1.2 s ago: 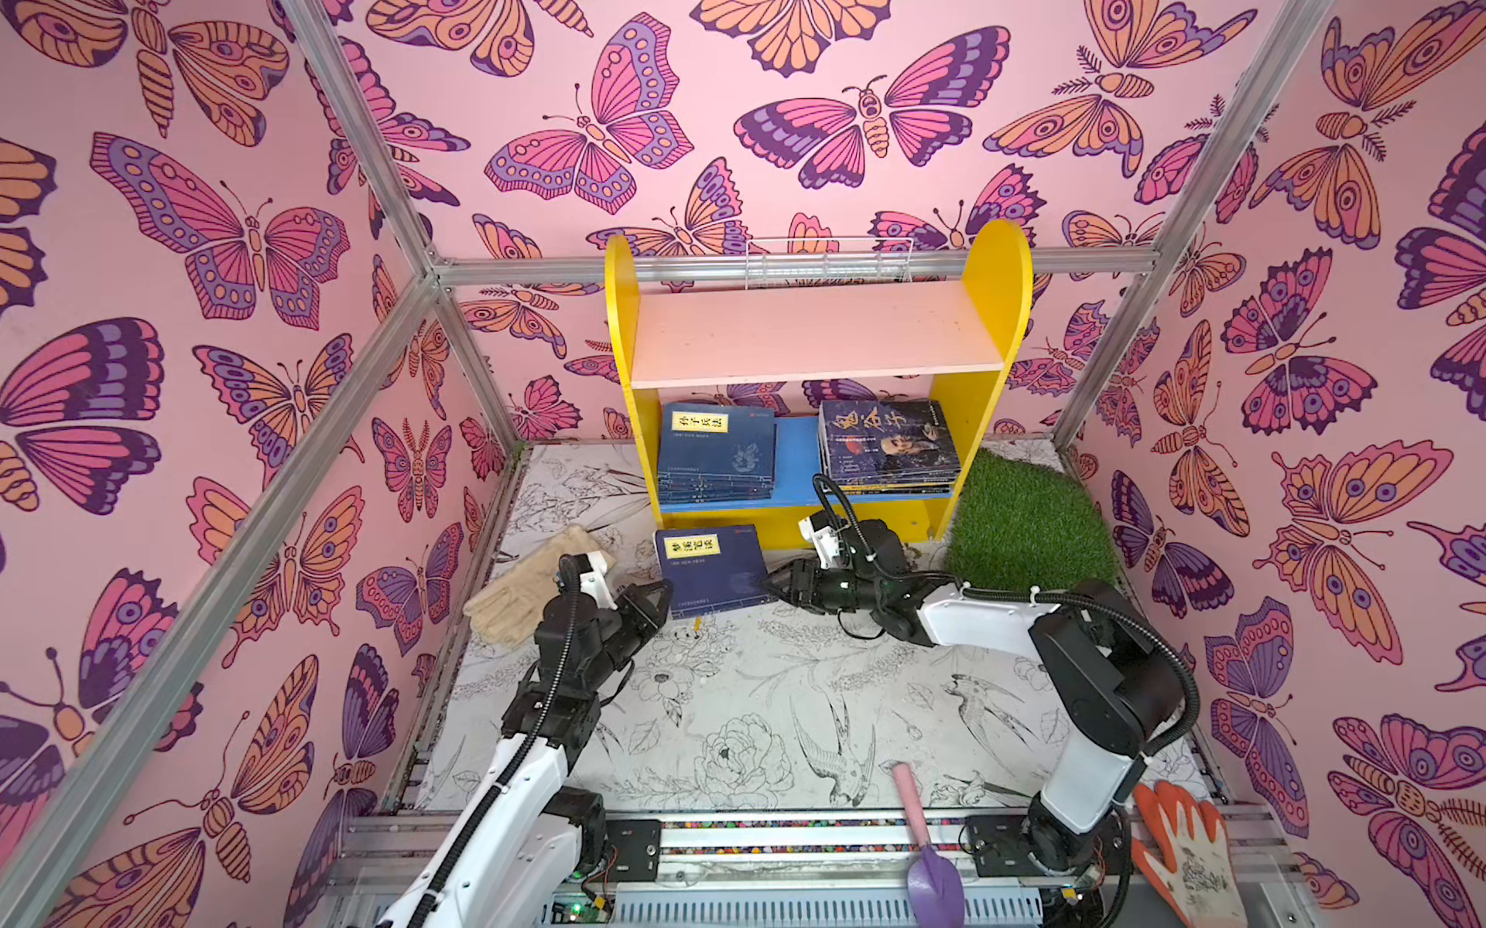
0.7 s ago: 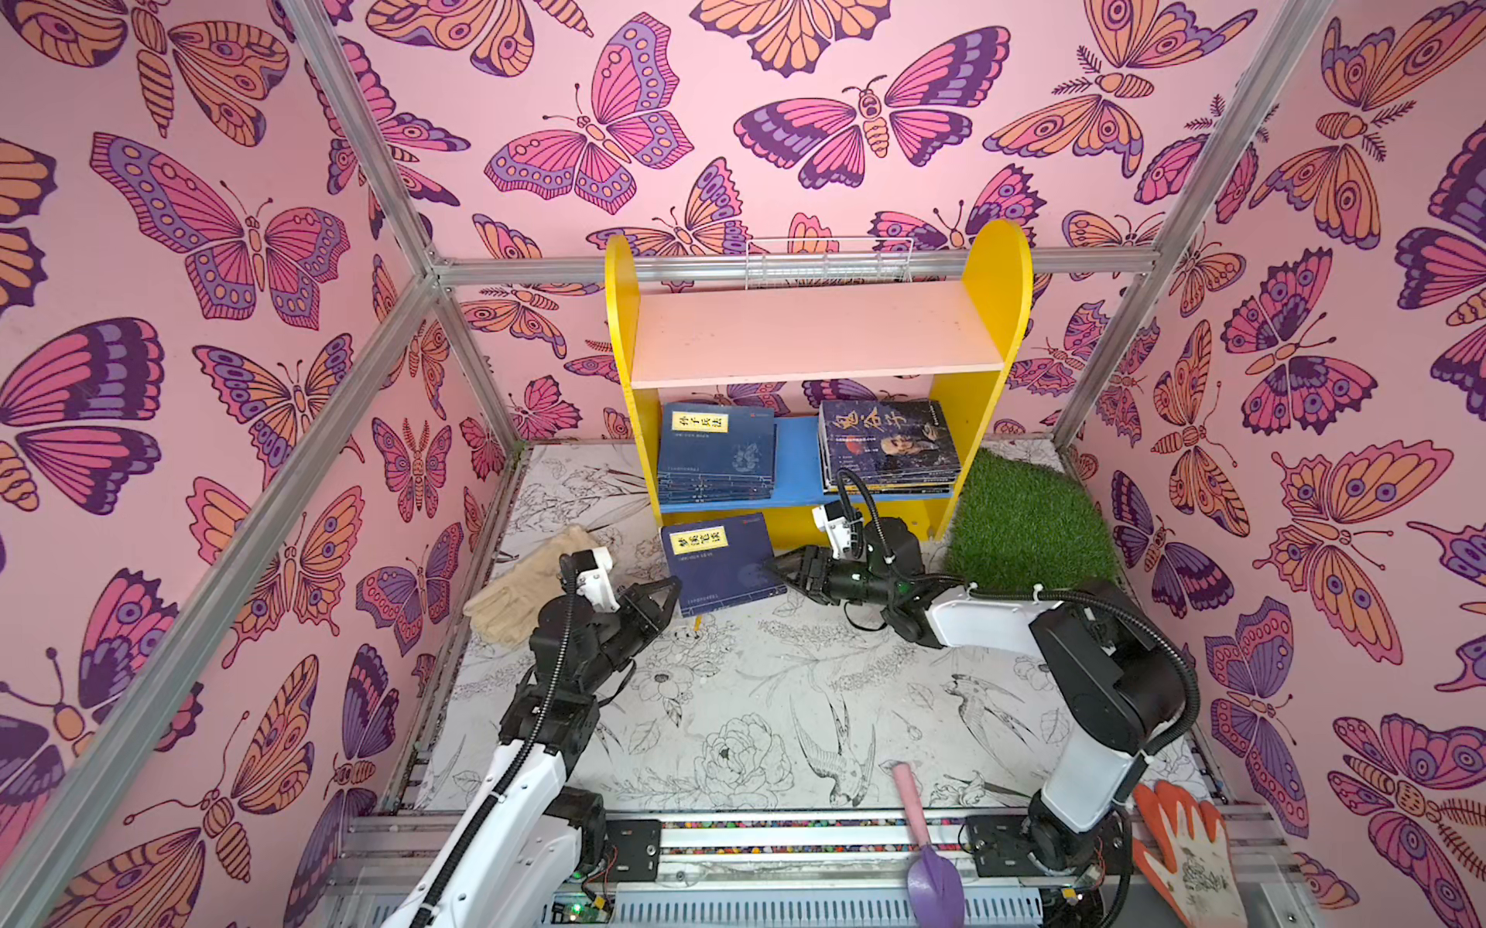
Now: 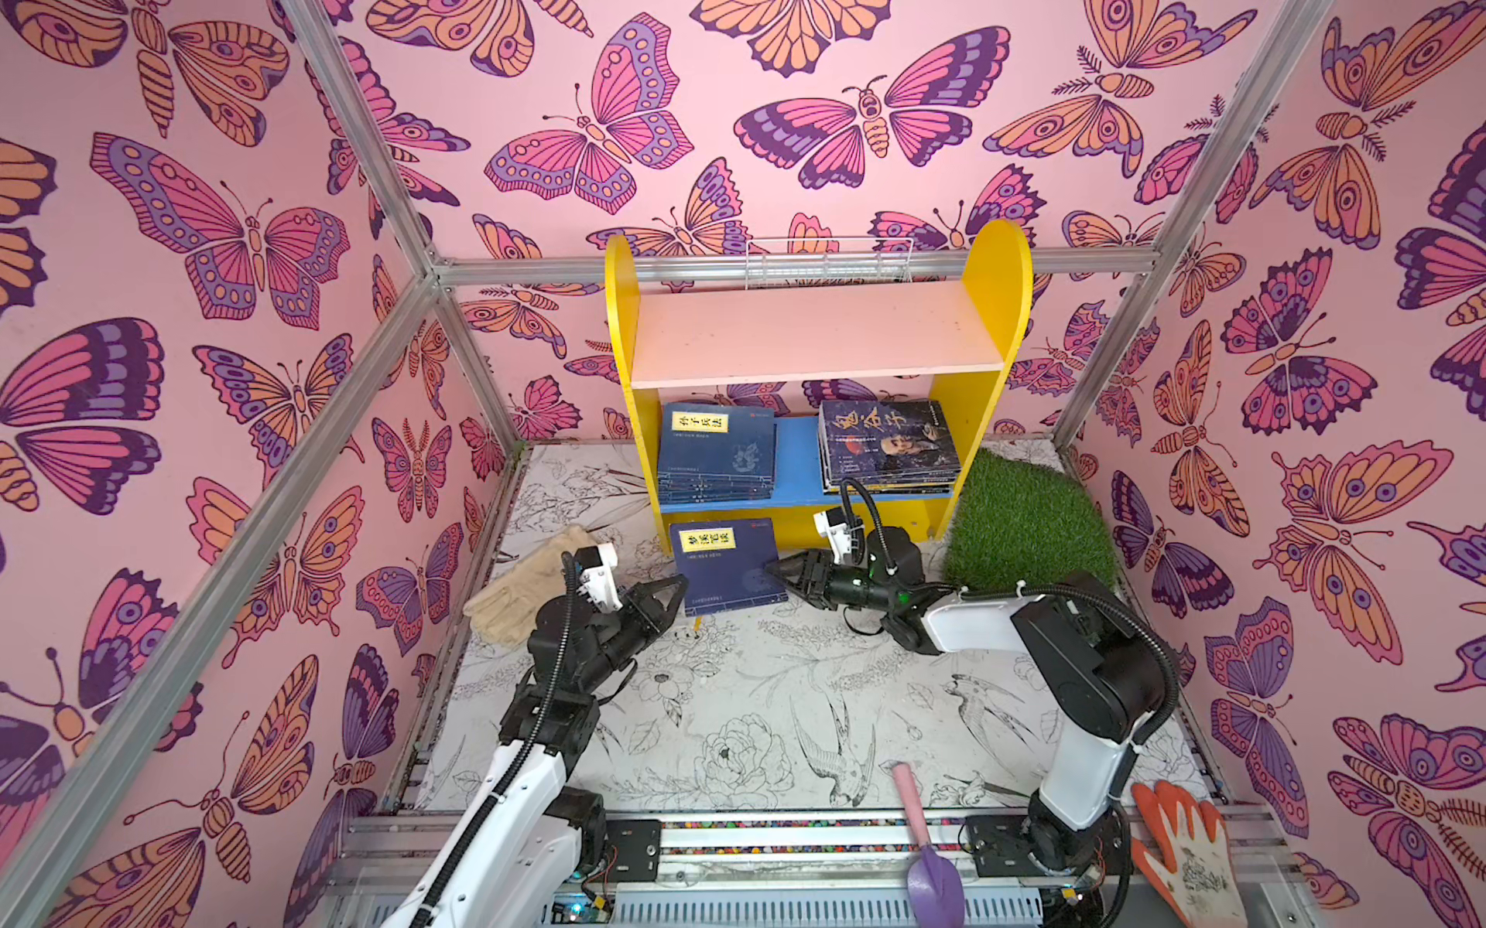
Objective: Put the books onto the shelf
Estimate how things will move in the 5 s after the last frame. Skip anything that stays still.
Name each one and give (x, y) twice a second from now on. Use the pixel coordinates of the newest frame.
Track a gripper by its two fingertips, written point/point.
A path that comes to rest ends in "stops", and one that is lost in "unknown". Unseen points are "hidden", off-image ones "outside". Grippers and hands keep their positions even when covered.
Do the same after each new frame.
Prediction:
dark blue book with yellow label: (729, 566) (734, 564) (739, 555) (741, 551) (741, 551) (742, 550) (738, 490) (723, 443) (715, 425) stops
robot's left gripper: (685, 581)/(686, 579) (685, 580)/(686, 579) (685, 574)/(686, 573) (684, 572)/(685, 571) (685, 569)/(686, 568) (684, 569)/(685, 569) (640, 620)/(664, 590) (637, 635)/(661, 604) stops
robot's right gripper: (766, 570)/(776, 579) (770, 569)/(778, 576) (779, 574)/(781, 581) (801, 562)/(805, 571) (800, 571)/(801, 578) (797, 575)/(797, 576) (790, 522)/(791, 523) (767, 467)/(768, 468) (754, 450)/(756, 451) (748, 453)/(758, 463) (755, 447)/(779, 458)

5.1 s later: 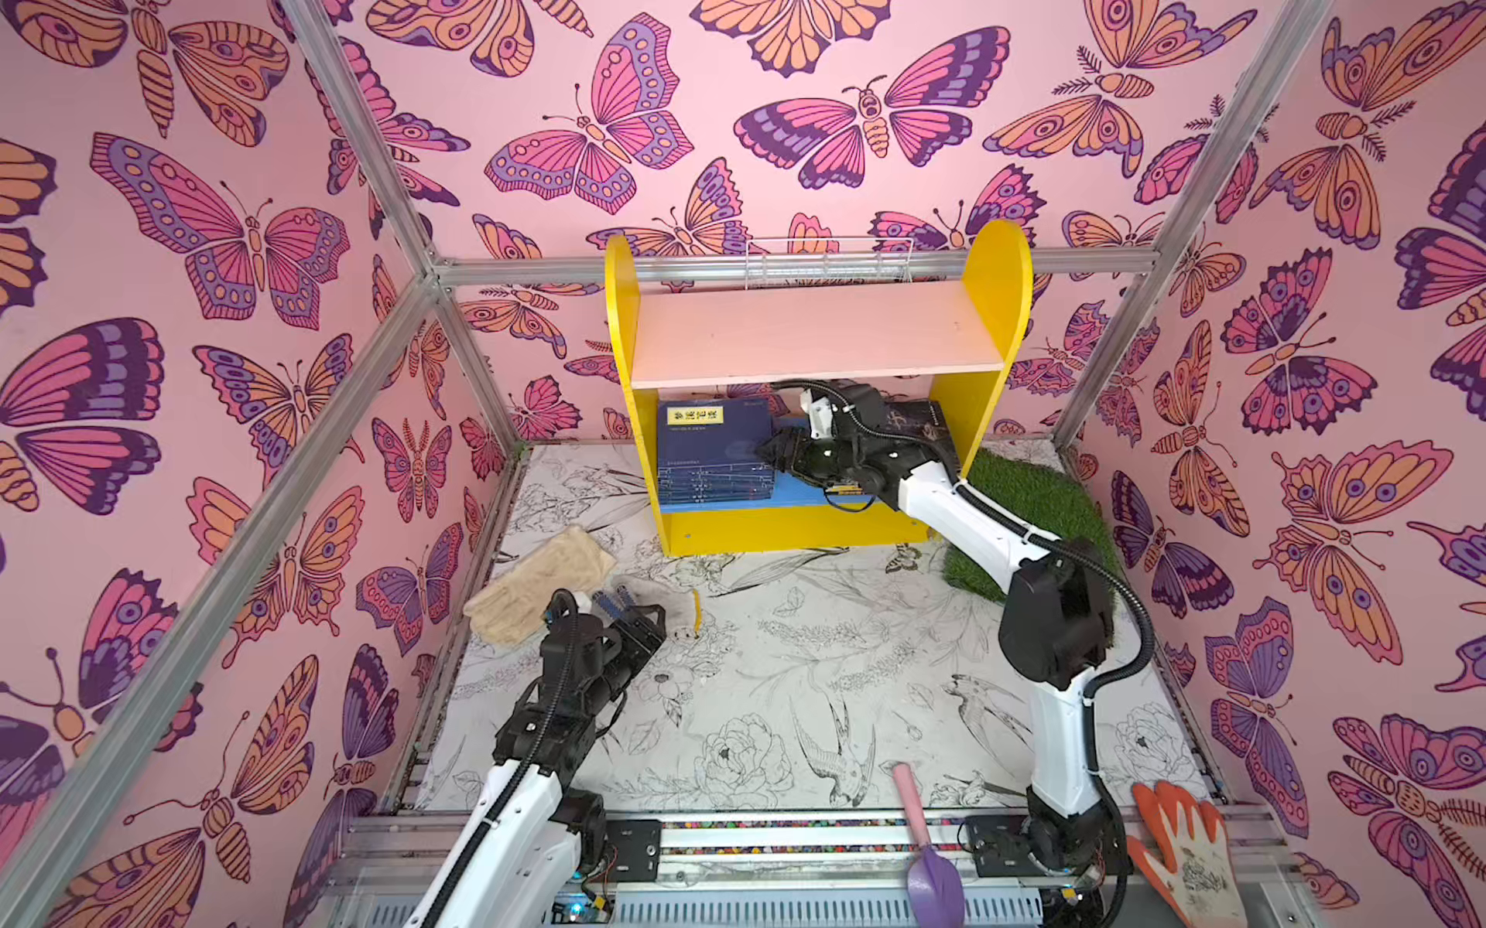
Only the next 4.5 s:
robot's left gripper: (637, 641)/(661, 609) (627, 642)/(654, 609) (532, 635)/(586, 594) (537, 623)/(592, 601) (578, 574)/(635, 569) (569, 574)/(625, 567) (576, 568)/(633, 562) (572, 570)/(629, 563) (599, 568)/(600, 568) (572, 571)/(628, 565)
robot's right gripper: (756, 451)/(779, 461) (805, 492)/(831, 496) (966, 578)/(1023, 583) (985, 577)/(1040, 588) (966, 562)/(1026, 564) stops

